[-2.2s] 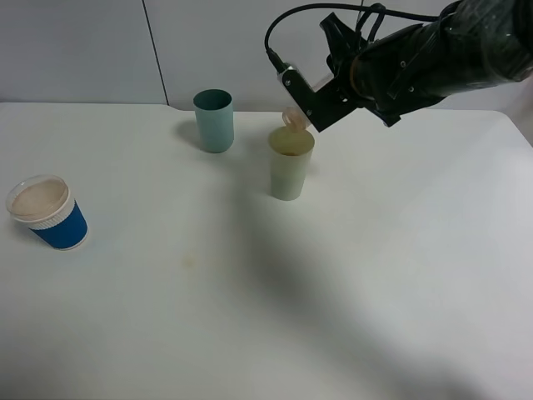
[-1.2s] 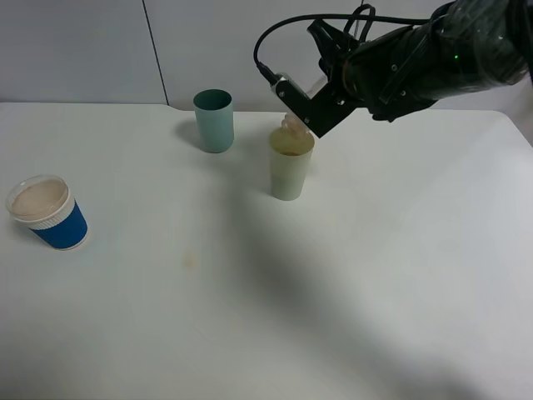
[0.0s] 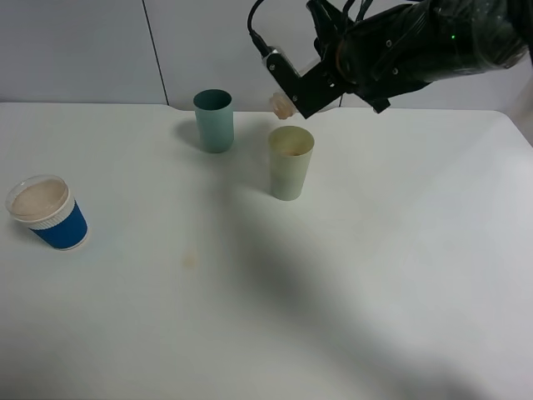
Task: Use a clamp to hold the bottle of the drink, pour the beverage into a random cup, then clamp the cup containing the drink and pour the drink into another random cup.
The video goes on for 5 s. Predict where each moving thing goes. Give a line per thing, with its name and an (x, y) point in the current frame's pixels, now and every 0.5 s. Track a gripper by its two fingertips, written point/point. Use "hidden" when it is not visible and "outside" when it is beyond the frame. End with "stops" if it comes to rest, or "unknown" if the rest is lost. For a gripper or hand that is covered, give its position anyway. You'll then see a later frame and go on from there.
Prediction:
clear bottle with pink label: (317, 78) (324, 83) (336, 66) (341, 40) (365, 64) (393, 90) (416, 106) (413, 120) (409, 137) (410, 143) (414, 141)
right gripper: (324, 62)/(330, 73) (331, 76)/(338, 87) (338, 75)/(350, 83) (337, 72)/(363, 67) (355, 93)/(383, 92) (376, 119)/(404, 119) (394, 136)/(423, 136) (390, 146)/(418, 148) (386, 158)/(414, 162) (387, 163)/(415, 166) (391, 159)/(418, 163)

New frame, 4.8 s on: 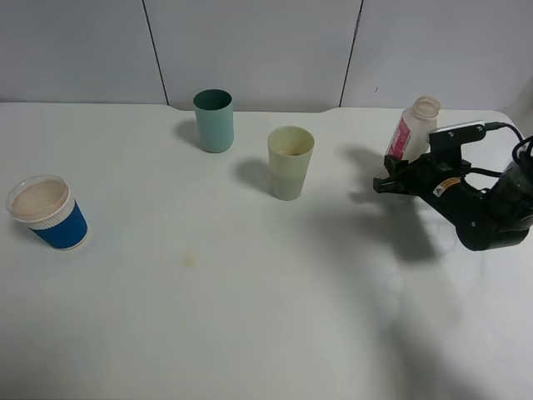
right gripper: (386, 160)/(415, 164) (393, 158)/(422, 163) (387, 159)/(425, 163) (385, 152)/(433, 157) (391, 139)/(440, 144) (397, 126)/(447, 131) (410, 101)/(460, 106) (437, 66)/(489, 71) (471, 61)/(523, 67) outside outside

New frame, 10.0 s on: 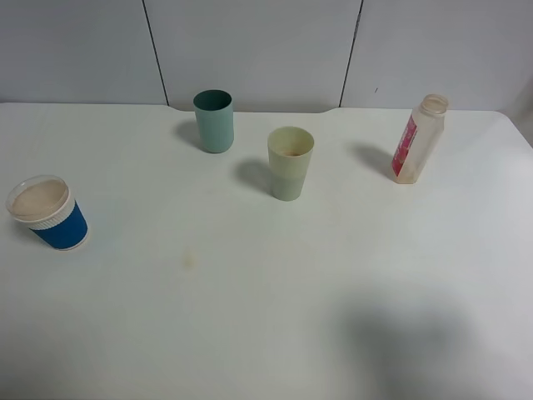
left gripper: outside outside outside (67, 90)/(140, 123) (155, 108)/(221, 143) (192, 116)/(252, 147) (222, 132)/(277, 161) (231, 147)/(281, 173) (237, 155)/(286, 182) (243, 163)/(291, 191) (251, 164)/(299, 192)

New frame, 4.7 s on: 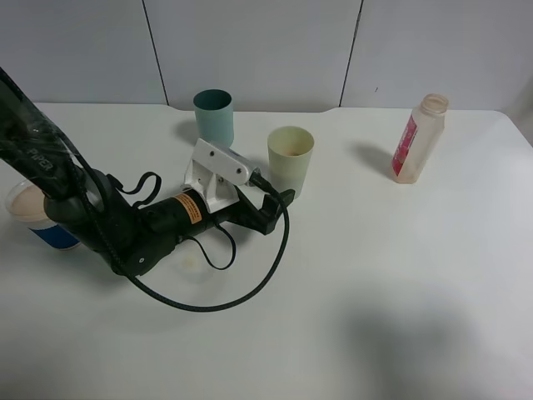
pale yellow cup: (291, 162) (291, 162) (291, 162) (291, 162) (291, 162) (291, 162) (291, 162) (291, 162) (288, 157) (273, 141) (236, 117)
left gripper: (246, 166)/(293, 194) (254, 162)/(302, 191) (263, 159)/(311, 188) (271, 158)/(319, 186) (275, 156)/(323, 184) (279, 150)/(327, 177) (280, 152)/(327, 178) (281, 153)/(323, 175) (281, 151)/(316, 169) (267, 136)/(303, 154) (230, 117)/(266, 134)

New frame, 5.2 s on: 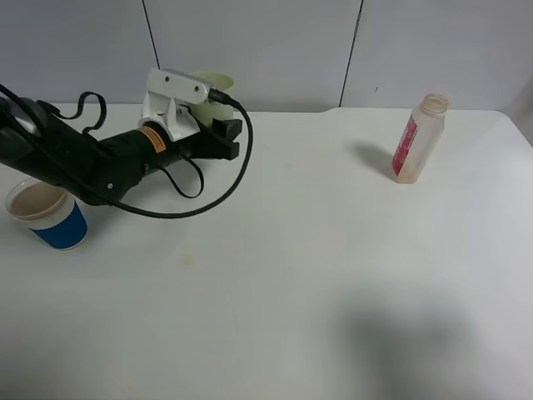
pale yellow cup: (212, 106) (191, 95) (170, 83) (149, 72) (152, 66) (159, 64) (168, 67) (172, 67) (175, 72) stops
left gripper: (206, 110)/(241, 126) (185, 101)/(217, 116) (164, 92)/(194, 106) (142, 83)/(171, 95) (146, 77)/(174, 88) (152, 75)/(180, 86) (160, 77)/(188, 88) (164, 80)/(191, 91) stops

